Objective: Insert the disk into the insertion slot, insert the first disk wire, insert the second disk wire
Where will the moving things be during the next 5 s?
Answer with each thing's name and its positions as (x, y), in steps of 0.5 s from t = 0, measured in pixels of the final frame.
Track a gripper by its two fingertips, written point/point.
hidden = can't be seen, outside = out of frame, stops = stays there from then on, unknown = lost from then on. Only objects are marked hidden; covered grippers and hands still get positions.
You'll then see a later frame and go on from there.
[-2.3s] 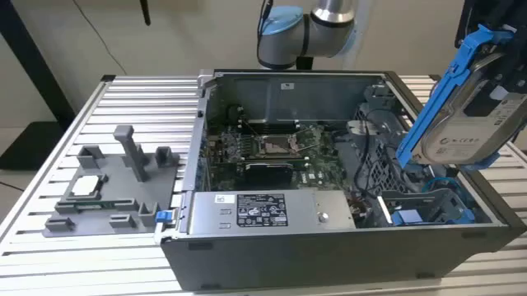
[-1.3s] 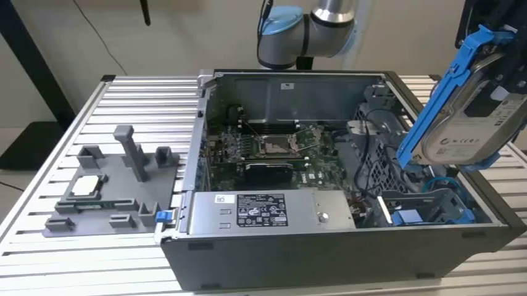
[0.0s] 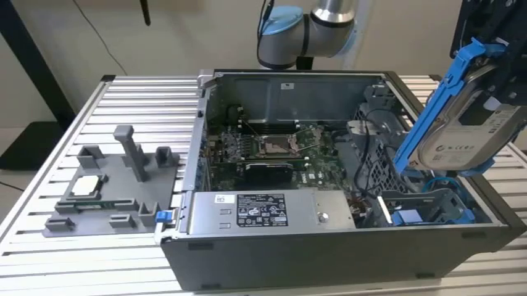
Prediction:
hard disk in blue caddy: (477, 114) (477, 114) (476, 115) (475, 117) (472, 122) (470, 127) (467, 133) (464, 138) (461, 143) (458, 148) (455, 153)
gripper: (461, 116)/(461, 116) (462, 116)/(462, 116) (461, 116)/(461, 116) (460, 119)/(460, 119) (459, 123)/(459, 123) (459, 129)/(459, 129) (457, 134)/(457, 134) (453, 140)/(453, 140) (449, 145)/(449, 145) (446, 148)/(446, 148) (444, 152)/(444, 152)

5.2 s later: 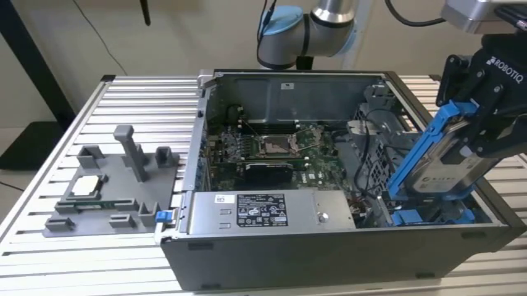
hard disk in blue caddy: (454, 155) (452, 158) (450, 160) (449, 163) (446, 166) (443, 171) (439, 176) (438, 178) (438, 178) (434, 183) (423, 198)
gripper: (444, 154)/(444, 154) (444, 157)/(444, 157) (440, 159)/(440, 159) (440, 163)/(440, 163) (437, 167)/(437, 167) (433, 171)/(433, 171) (430, 176)/(430, 176) (429, 177)/(429, 177) (429, 177)/(429, 177) (429, 177)/(429, 177) (419, 147)/(453, 199)

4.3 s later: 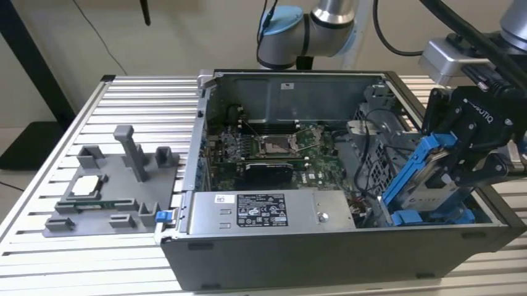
hard disk in blue caddy: (438, 178) (428, 192) (417, 207) (411, 215) stops
gripper: (429, 177)/(429, 177) (419, 147)/(453, 199) (419, 148)/(452, 200) (419, 147)/(453, 199) (420, 145)/(454, 197) (418, 141)/(451, 191) (414, 136)/(446, 184) (413, 133)/(444, 180) (416, 131)/(446, 178) (416, 129)/(445, 176) (415, 128)/(443, 175)

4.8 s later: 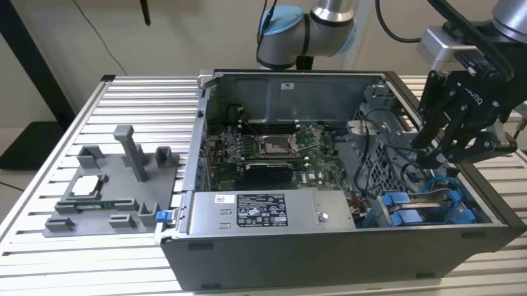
gripper: (415, 128)/(444, 175) (414, 127)/(443, 174) (415, 126)/(445, 174) (416, 127)/(445, 175) (418, 138)/(438, 169) (424, 156)/(424, 156) (424, 156)/(424, 156) (424, 157)/(424, 157) (426, 157)/(426, 157) (429, 159)/(429, 159) (432, 160)/(432, 160)

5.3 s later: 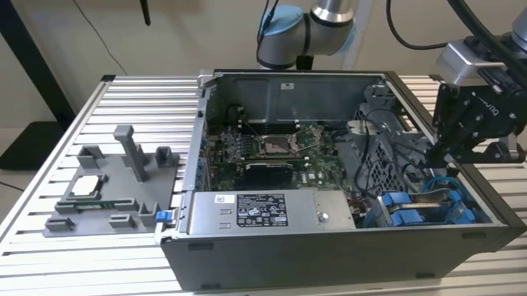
gripper: (434, 161)/(434, 161) (437, 163)/(437, 163) (441, 167)/(441, 167) (446, 174)/(446, 174) (449, 181)/(449, 181) (446, 185)/(446, 185) (443, 188)/(443, 188) (440, 186)/(440, 186) stops

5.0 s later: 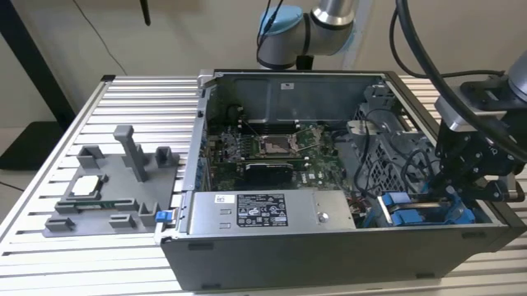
gripper: (437, 189)/(437, 189) (437, 189)/(437, 189) (436, 189)/(436, 189) (436, 189)/(436, 189) (435, 189)/(435, 189) (435, 190)/(435, 190) (425, 164)/(453, 214) (430, 157)/(460, 208) (433, 152)/(464, 203) (437, 145)/(469, 196) (436, 141)/(468, 191)

